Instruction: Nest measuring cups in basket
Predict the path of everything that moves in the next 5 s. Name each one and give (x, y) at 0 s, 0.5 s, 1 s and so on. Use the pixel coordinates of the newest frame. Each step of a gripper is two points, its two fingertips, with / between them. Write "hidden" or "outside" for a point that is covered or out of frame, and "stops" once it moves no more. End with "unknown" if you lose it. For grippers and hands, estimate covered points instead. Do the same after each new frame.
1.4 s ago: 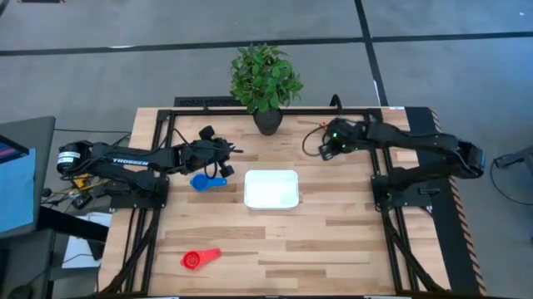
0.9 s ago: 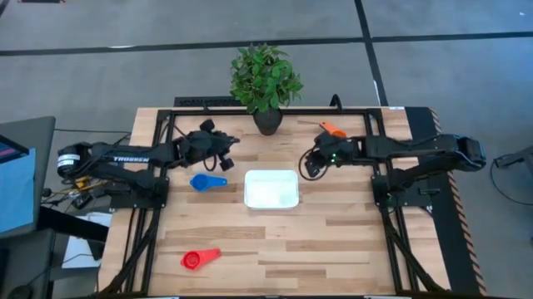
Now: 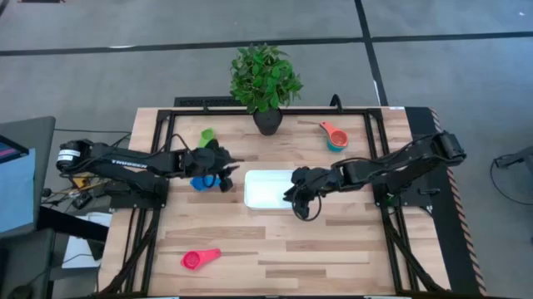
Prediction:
blue measuring cup: (207, 182) (207, 182) (207, 182) (210, 183) (218, 179) (237, 150) (274, 131) (294, 131) (297, 136) (299, 154) (298, 173)
robot's left gripper: (239, 162)/(240, 167) (212, 182)/(214, 186) (197, 168)/(200, 171) (195, 176)/(198, 179) (203, 177)/(203, 177) (227, 136)/(227, 136) (267, 127)/(267, 127) (282, 126)/(282, 126) (285, 131)/(285, 131) (289, 156)/(290, 159) (294, 168)/(294, 170)
robot's right gripper: (283, 200)/(284, 195) (273, 210)/(274, 204) (278, 224)/(279, 218) (286, 230)/(288, 224) (295, 198)/(297, 192) (302, 150)/(305, 149) (288, 149)/(291, 145) (295, 140)/(302, 135) (295, 135)/(299, 132) (297, 152)/(297, 152) (298, 170)/(298, 170)

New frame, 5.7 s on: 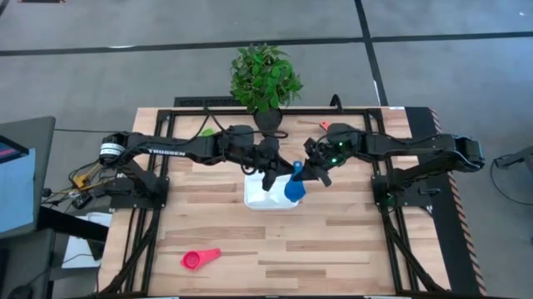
blue measuring cup: (295, 184) (294, 184) (294, 185) (293, 184) (293, 177) (293, 164) (294, 151) (297, 137) (297, 128) stops
robot's left gripper: (295, 164)/(295, 167) (294, 159)/(295, 161) (293, 155)/(294, 157) (293, 163)/(293, 165) (294, 161)/(295, 165) (295, 160)/(295, 160) (292, 140)/(292, 140) (294, 127)/(294, 127) (293, 117)/(293, 117) stops
robot's right gripper: (293, 182)/(293, 182) (292, 182)/(292, 181) (292, 182)/(292, 182) (292, 182)/(292, 181) (291, 179)/(291, 178) (290, 176)/(290, 174) (305, 158)/(307, 153) (317, 146)/(320, 143) (317, 139)/(320, 136) (307, 133)/(314, 128) (304, 128)/(310, 125)

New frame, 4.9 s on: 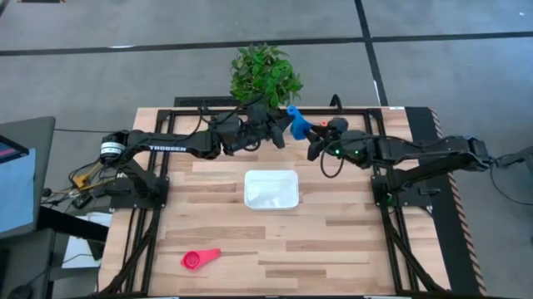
blue measuring cup: (299, 125) (297, 130) (318, 141) (324, 136) (329, 132) (332, 131) stops
robot's left gripper: (294, 114)/(294, 114) (294, 121)/(295, 122) (280, 140)/(283, 144) (264, 128)/(267, 132) (237, 136)/(241, 138) (225, 144)/(228, 146) (223, 146)/(227, 149) (221, 147)/(225, 150) (221, 146)/(225, 149) (208, 138)/(213, 140) (205, 137)/(209, 138)
robot's right gripper: (303, 130)/(310, 126) (306, 128)/(307, 128) (330, 140)/(331, 140) (339, 137)/(339, 137) (339, 137)/(340, 137) (341, 134)/(341, 134) (346, 136)/(347, 136) (344, 136)/(346, 136) (345, 137)/(352, 137) (340, 135)/(349, 134) (341, 139)/(348, 138)

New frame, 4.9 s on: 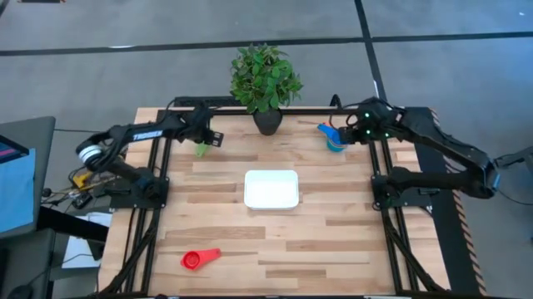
green measuring cup: (205, 140) (205, 138) (206, 138) (207, 138) (206, 147) (224, 153) (248, 159) (273, 160) (283, 155) (289, 153) (296, 152)
robot's left gripper: (207, 136)/(211, 137) (207, 134)/(211, 135) (202, 129)/(207, 130) (205, 134)/(210, 135) (208, 141)/(209, 141) (228, 144)/(228, 144) (254, 152)/(254, 152) (281, 152)/(281, 153) (289, 147)/(289, 147) (290, 147)/(290, 147) (297, 157)/(297, 157)
robot's right gripper: (340, 138)/(347, 138) (342, 142)/(348, 142) (343, 144)/(349, 143) (344, 144)/(349, 143) (343, 145)/(348, 145) (321, 154)/(325, 151) (296, 167)/(298, 162) (290, 158)/(293, 154) (290, 156)/(293, 150) (296, 151)/(298, 147) (301, 148)/(302, 147)

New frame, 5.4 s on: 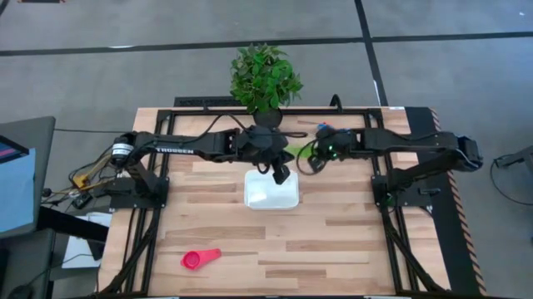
green measuring cup: (301, 151) (324, 134) (332, 133) (333, 135) (335, 136) (336, 137) stops
robot's left gripper: (294, 157)/(295, 157) (289, 159)/(289, 159) (288, 154)/(288, 154) (288, 155)/(288, 155) (283, 157)/(283, 157) (249, 158)/(249, 158) (229, 186)/(229, 186) (224, 198)/(224, 199) (226, 193)/(226, 193) (227, 186)/(227, 186) (226, 184)/(226, 184)
robot's right gripper: (314, 150)/(314, 149) (342, 137)/(342, 137) (343, 137)/(344, 137) (343, 140)/(346, 140) (343, 142)/(349, 144) (347, 138)/(353, 140) (345, 141)/(350, 141) (350, 138)/(355, 139) (339, 131)/(344, 130) (327, 127)/(334, 122) (327, 132)/(333, 128)

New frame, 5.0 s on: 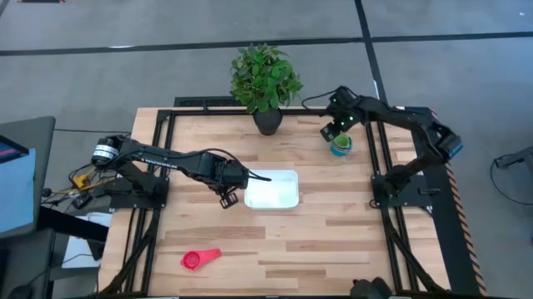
robot's right gripper: (327, 132)/(333, 128) (331, 147)/(334, 143) (345, 139)/(349, 136) (346, 143)/(349, 140) (346, 145)/(350, 142) (347, 143)/(351, 140) (335, 150)/(336, 138) (328, 152)/(329, 134) (328, 152)/(329, 137) (329, 147)/(330, 140) (333, 143)/(334, 135)

